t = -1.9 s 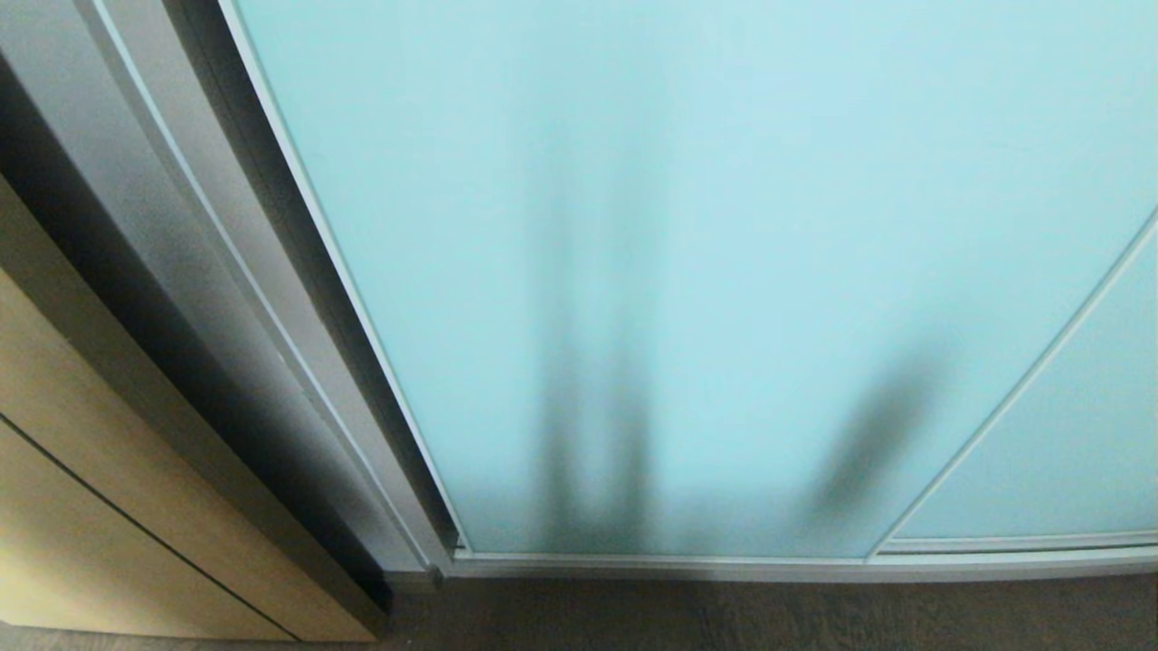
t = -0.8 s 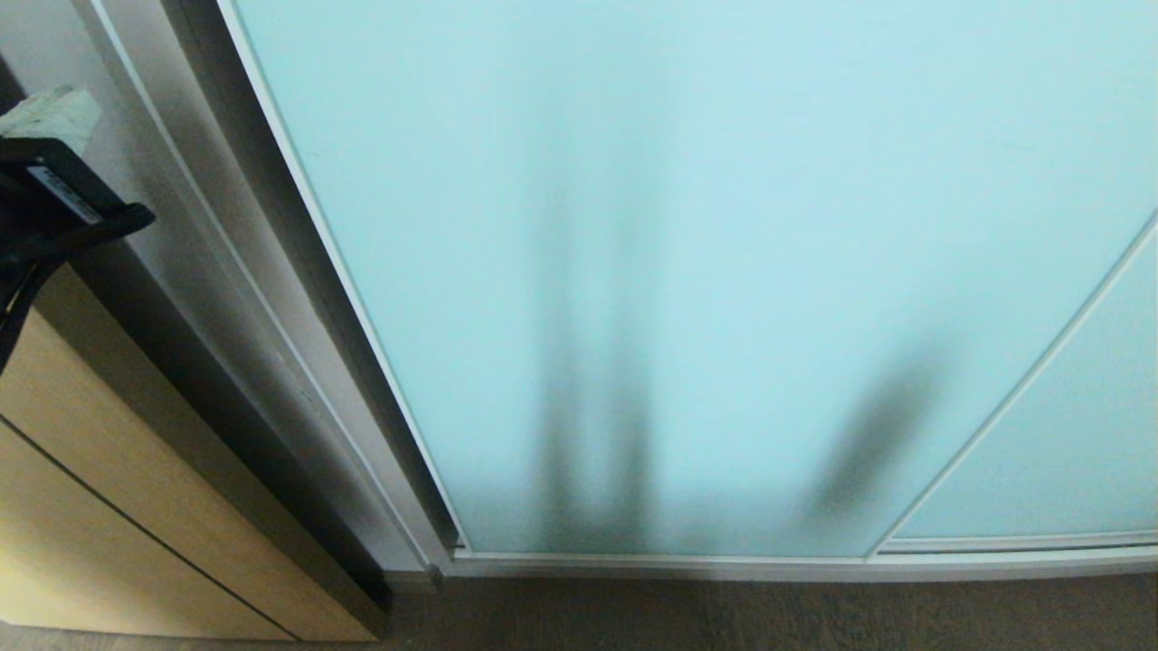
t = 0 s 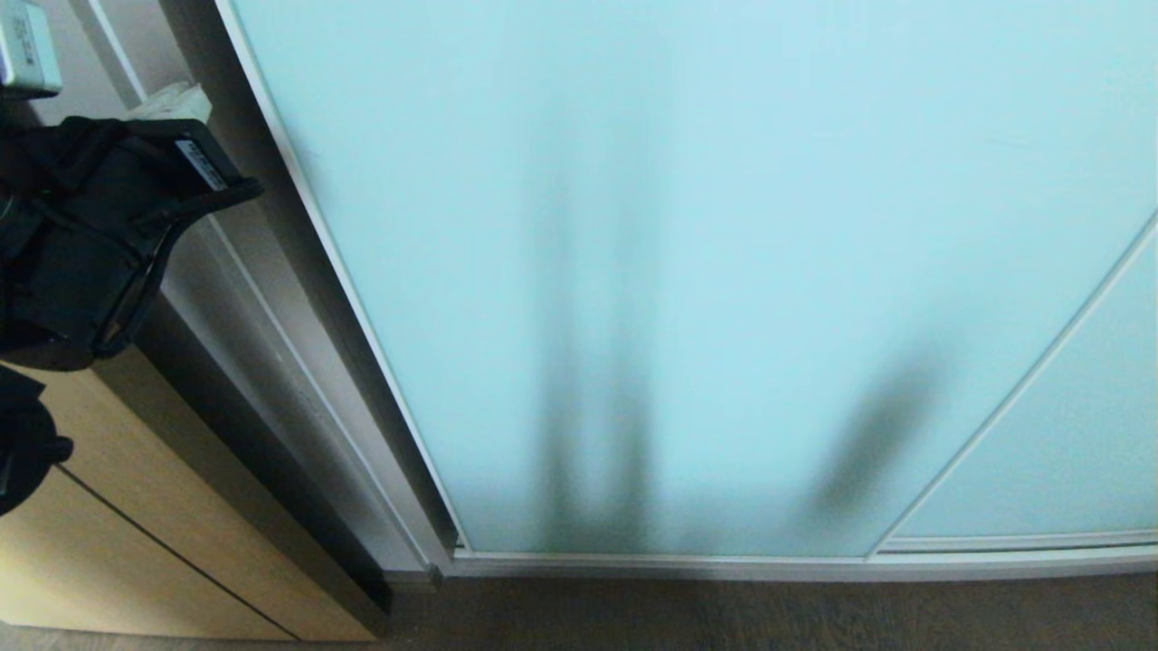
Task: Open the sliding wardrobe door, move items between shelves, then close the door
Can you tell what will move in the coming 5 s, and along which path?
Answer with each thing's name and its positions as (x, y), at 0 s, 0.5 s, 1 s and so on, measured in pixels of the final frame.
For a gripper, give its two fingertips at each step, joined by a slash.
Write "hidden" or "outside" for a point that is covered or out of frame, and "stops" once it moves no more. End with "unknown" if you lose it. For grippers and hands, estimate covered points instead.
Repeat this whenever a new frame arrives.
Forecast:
light blue sliding wardrobe door: (713, 242) (713, 242) (727, 244) (742, 246) (774, 251) (810, 258) (843, 264) (866, 268) (883, 271) (892, 273) (928, 282)
robot's left gripper: (195, 115)/(197, 115) (232, 132)/(234, 132) (267, 141)/(269, 140) (323, 148)/(324, 148) (394, 171)/(396, 171) (467, 181)/(468, 181) (498, 188)/(500, 188) (510, 176)/(512, 176) (576, 217)/(578, 218) (640, 221)/(641, 222) (670, 220)/(672, 220)

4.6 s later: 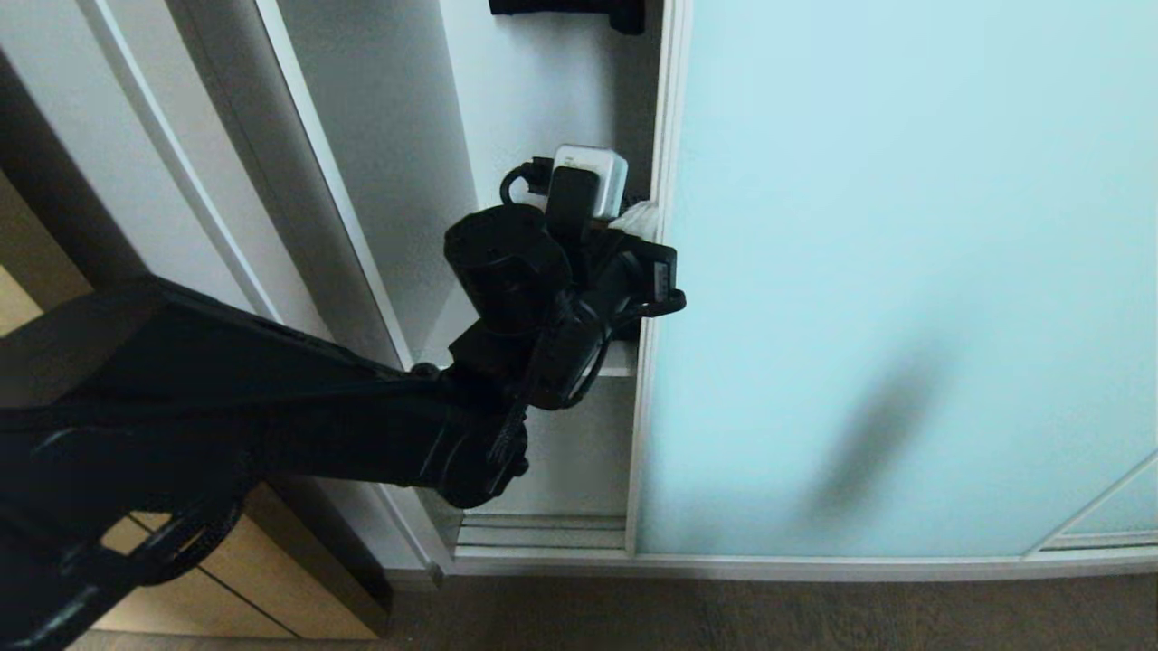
light blue sliding wardrobe door: (894, 273) (937, 285) (977, 302) (1008, 325) (1033, 352) (1046, 377) (1054, 392) (1059, 402) stops
robot's left gripper: (650, 221)/(652, 222) (657, 213)/(659, 213) (515, 113)/(517, 113) (312, 271)/(314, 272) outside outside outside outside stops

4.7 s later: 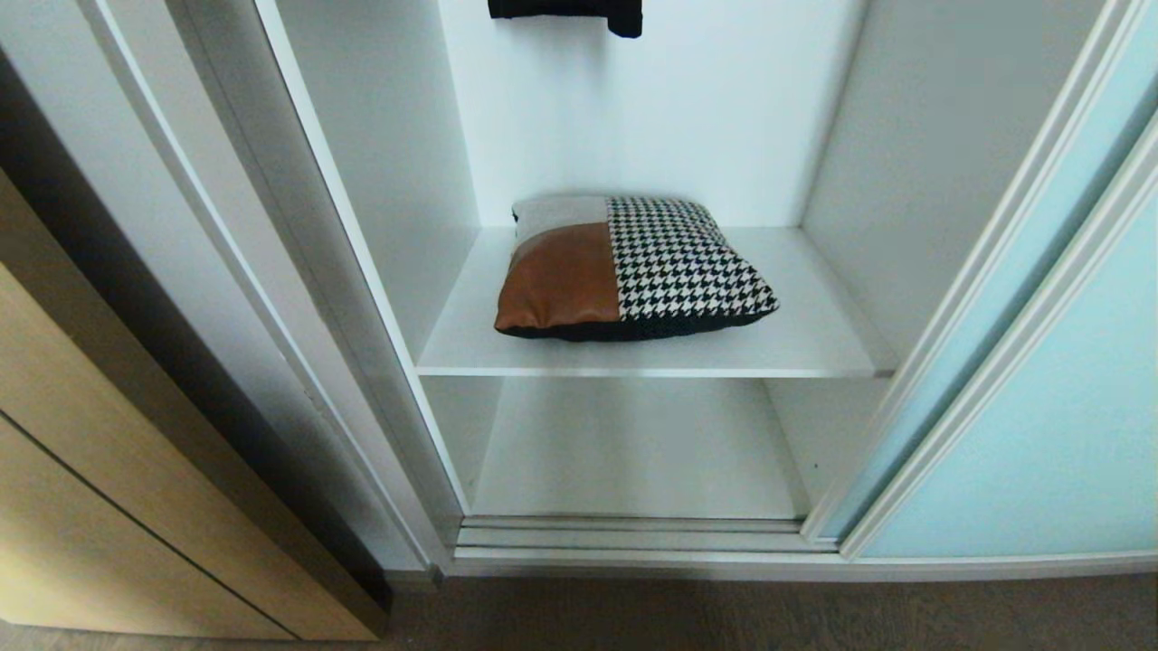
light blue sliding wardrobe door: (1060, 405) (1060, 405) (1060, 405) (1061, 411) (1063, 439) (1065, 468) (1066, 485) stops
brown and houndstooth patchwork pillow: (630, 269) (630, 269) (630, 269) (630, 272) (631, 282) (633, 292) stops
robot's right gripper: outside outside outside outside outside outside outside outside outside outside (1031, 306)/(1032, 306)

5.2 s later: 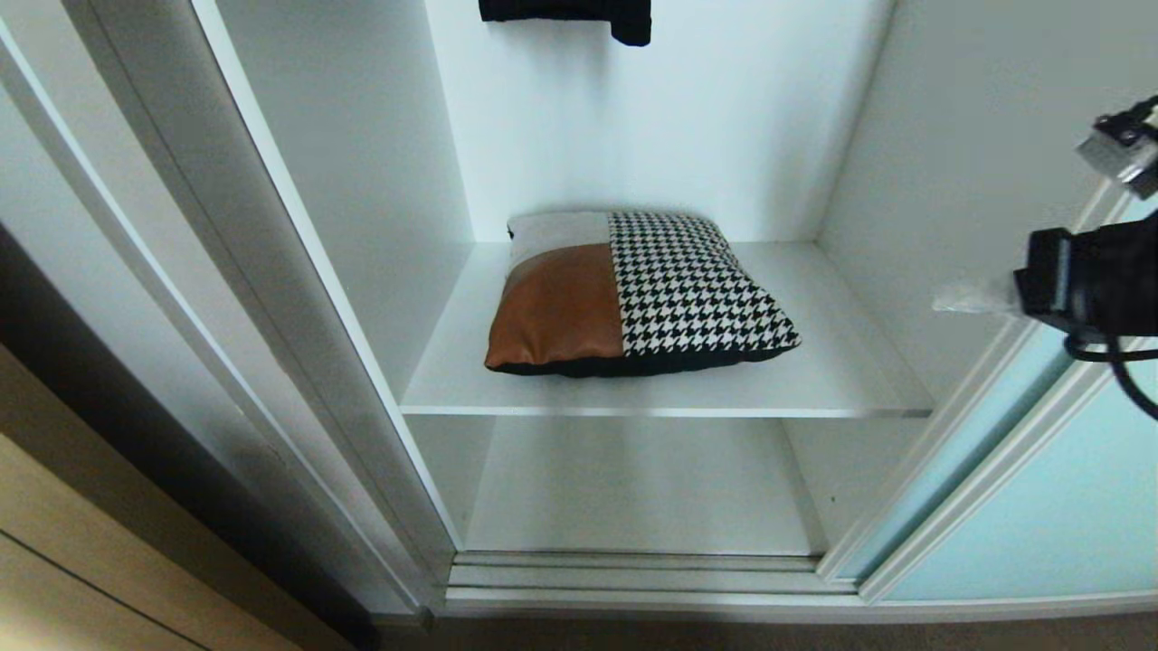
brown and houndstooth patchwork pillow: (633, 298) (633, 298) (633, 298) (634, 298) (637, 297) (637, 297) (643, 299) (658, 304) (685, 319) (694, 325) (695, 325)
robot's left gripper: outside outside outside outside outside outside outside outside outside outside (258, 469)/(260, 469)
robot's right gripper: (939, 301)/(940, 301) (816, 295)/(846, 312) (764, 294)/(808, 320) (758, 291)/(806, 318) (737, 277)/(776, 316) (737, 289)/(768, 320) (740, 303)/(742, 305) (780, 307)/(782, 310) (823, 336)/(825, 338) (832, 350)/(835, 352) (826, 351)/(829, 353)

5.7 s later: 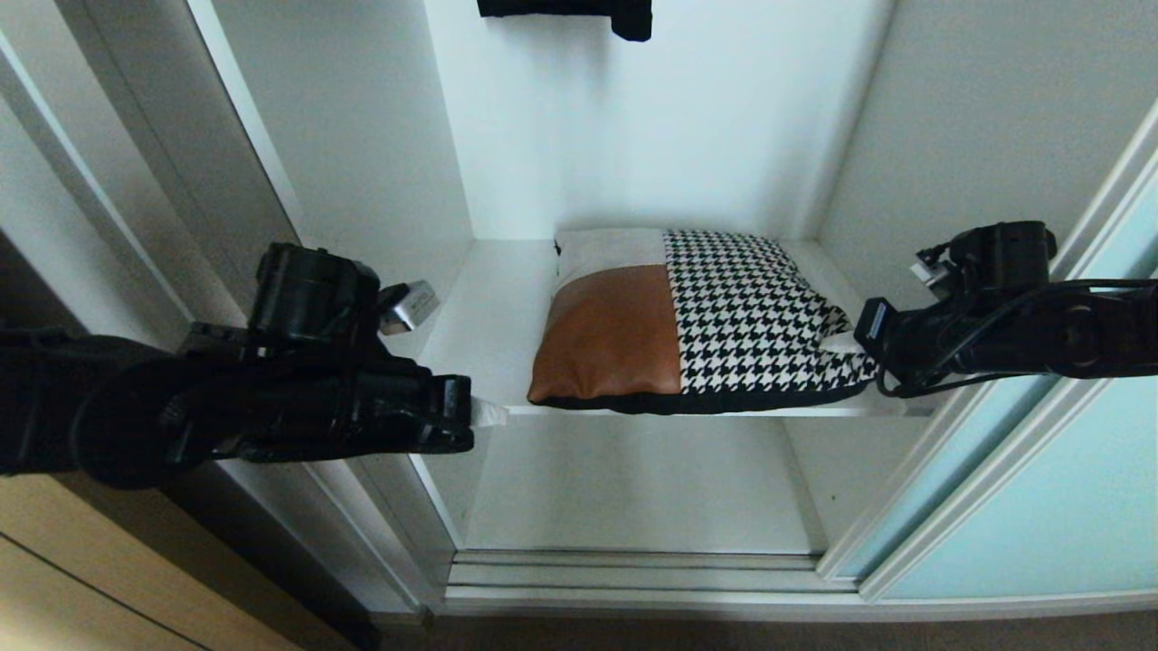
light blue sliding wardrobe door: (1066, 485) (1066, 485) (1066, 485) (1066, 485) (1066, 485) (1066, 485) (1066, 485) (1066, 485) (1063, 454) (1052, 375) (1030, 306)
brown and houndstooth patchwork pillow: (695, 325) (695, 325) (695, 325) (695, 325) (695, 324) (705, 334) (726, 360) (773, 429) (788, 490) stops
robot's left gripper: (473, 414)/(499, 414) (515, 381)/(562, 369) (526, 381)/(578, 370) (535, 363)/(588, 351) (552, 350)/(575, 345) (552, 345)/(556, 344) (531, 336)/(537, 335) (507, 375)/(513, 375) (487, 424)/(493, 425) (486, 417)/(492, 417) (488, 412)/(494, 412)
robot's right gripper: (826, 348)/(828, 350) (828, 350)/(831, 352) (829, 348)/(831, 350) (826, 350)/(828, 352) (827, 347)/(829, 349) (832, 351)/(834, 353) (873, 352)/(875, 354) (989, 408)/(990, 411) (1032, 474)/(1033, 476) (1048, 472)/(1048, 475) (1045, 465)/(1045, 468)

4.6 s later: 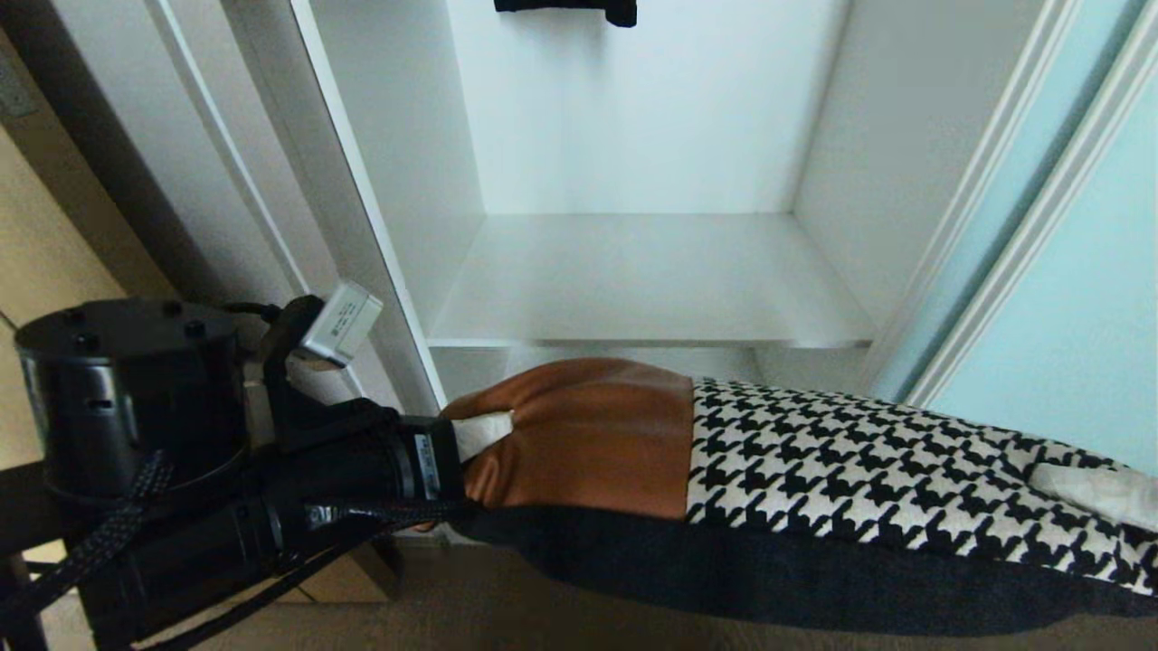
light blue sliding wardrobe door: (1049, 358) (1026, 294) (1022, 286) (1031, 294) (1043, 297) (1051, 299) stops
brown and houndstooth patchwork pillow: (789, 495) (789, 492) (787, 501) (787, 501) (776, 493) (761, 474) (747, 447) (732, 414) (713, 375) (685, 328) (659, 298)
robot's left gripper: (487, 413)/(492, 414) (490, 408)/(496, 409) (493, 424)/(499, 424) (498, 428)/(504, 428) (506, 436)/(512, 436) (516, 436)/(522, 436) (524, 423)/(530, 423) (527, 400)/(532, 399) (539, 351)/(543, 351) (538, 273)/(542, 272) (546, 331)/(549, 331)
robot's right gripper: (1048, 473)/(1049, 475) (1042, 468)/(1043, 471) (1036, 471)/(1037, 474) (1014, 477)/(1015, 480) (981, 465)/(982, 468) (941, 453)/(943, 456) (927, 431)/(929, 434) (906, 403)/(909, 406) (853, 346)/(855, 349) (816, 278)/(817, 281) (770, 337)/(772, 338)

